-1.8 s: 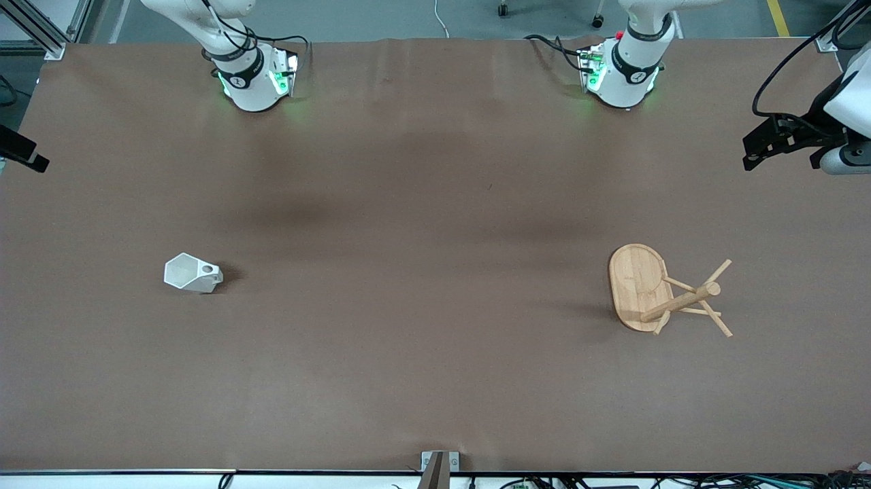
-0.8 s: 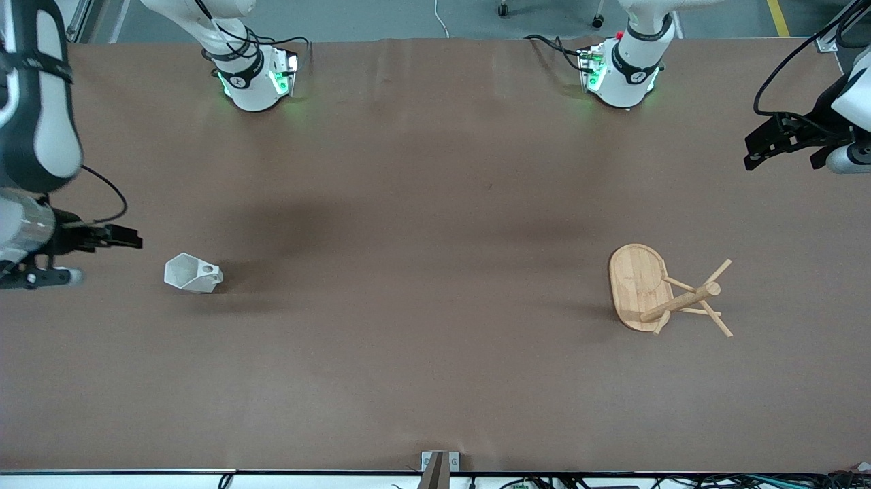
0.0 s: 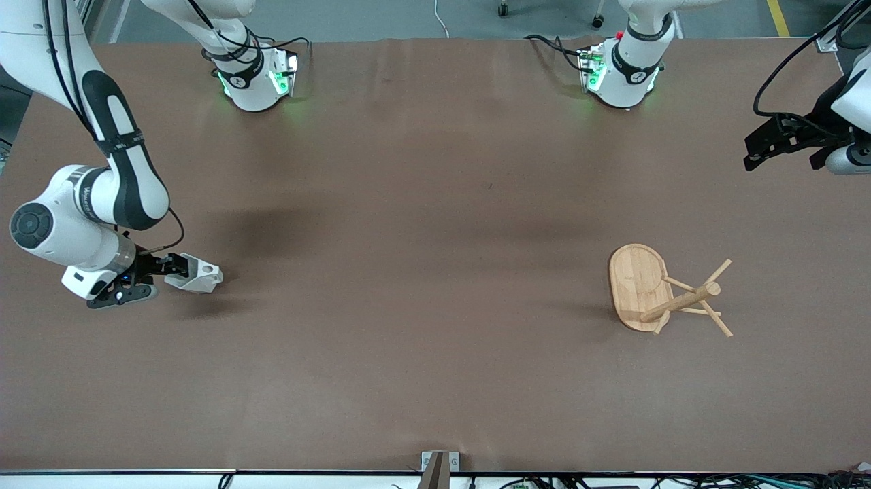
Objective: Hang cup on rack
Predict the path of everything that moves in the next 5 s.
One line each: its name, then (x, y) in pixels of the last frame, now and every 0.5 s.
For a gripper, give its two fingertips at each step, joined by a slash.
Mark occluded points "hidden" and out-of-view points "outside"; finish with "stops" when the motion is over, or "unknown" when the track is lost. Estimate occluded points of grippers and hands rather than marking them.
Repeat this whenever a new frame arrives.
white faceted cup: (193, 273) (194, 272) (191, 267) (229, 254) (320, 227) (415, 189) (444, 157) stops
robot's left gripper: (749, 166)/(810, 164) (747, 166)/(808, 165) (747, 167)/(807, 166) (732, 167)/(789, 168) (644, 144)/(693, 159) (520, 94)/(563, 132) (485, 106)/(515, 153) (465, 114)/(488, 162) (457, 125)/(480, 170) (450, 126)/(473, 170) (450, 134)/(469, 172)
robot's right gripper: (148, 280)/(181, 272) (165, 280)/(178, 277) (173, 273)/(175, 273) (204, 259)/(206, 258) (322, 237)/(323, 237) (411, 193)/(412, 193) (436, 162)/(436, 162) stops

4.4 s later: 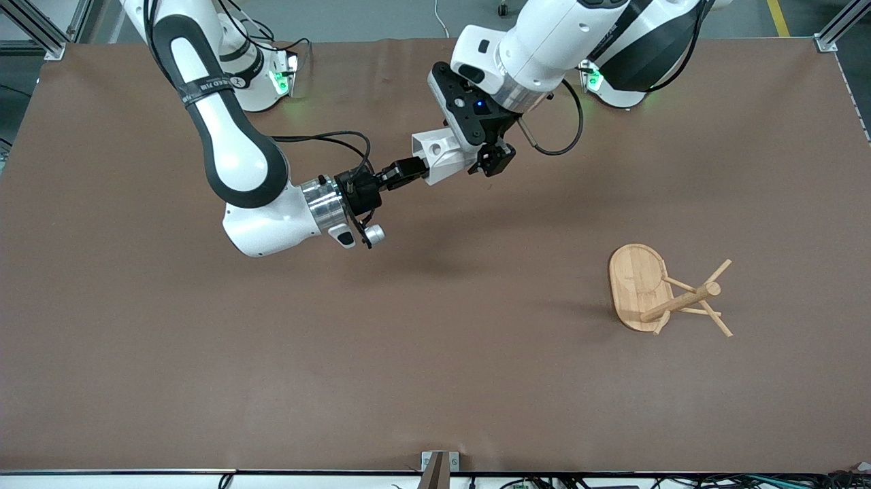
white faceted cup: (446, 153) (446, 155) (446, 156) (457, 169) (471, 185) (487, 202) (516, 220) (559, 242) (577, 259) (609, 271) (632, 278)
robot's left gripper: (450, 124)/(472, 169) (450, 131)/(471, 173) (451, 136)/(468, 170) (452, 141)/(469, 175) (456, 147)/(476, 180) (484, 175)/(516, 199) (505, 195)/(543, 210) (542, 217)/(582, 227) (558, 237)/(594, 246) (594, 253)/(628, 261) (619, 258)/(653, 266)
robot's right gripper: (442, 157)/(443, 156) (442, 158)/(442, 158) (442, 161)/(442, 160) (427, 172)/(433, 166) (343, 212)/(360, 210) (192, 236)/(221, 241) (90, 212)/(134, 218) (34, 152)/(83, 162) (14, 154)/(70, 166) outside/(52, 164) outside/(50, 165)

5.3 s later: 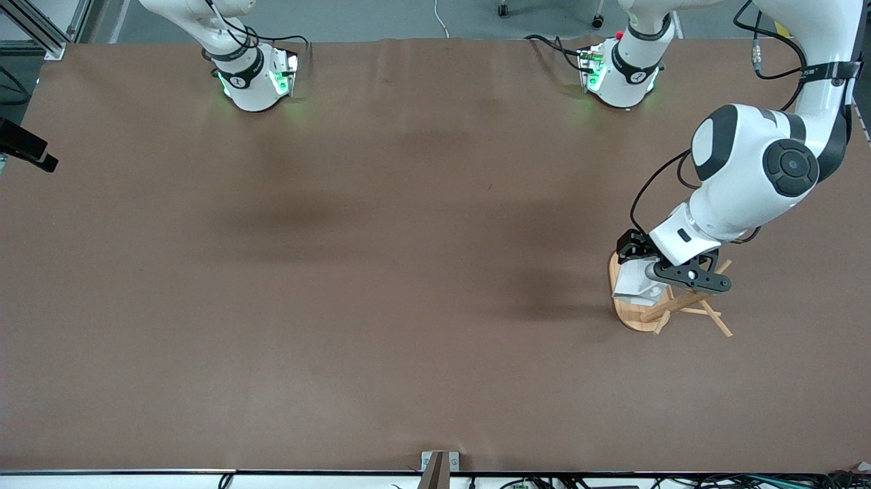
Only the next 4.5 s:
white faceted cup: (640, 278) (645, 281) (652, 283) (660, 285) (668, 306) stops
robot's left gripper: (622, 260)/(656, 268) (627, 262)/(661, 269) (631, 263)/(664, 270) (640, 264)/(673, 271) (640, 264)/(682, 272) (653, 253)/(699, 260) (701, 206)/(753, 213) (737, 158)/(798, 162) (744, 143)/(804, 144) (727, 140)/(786, 140)

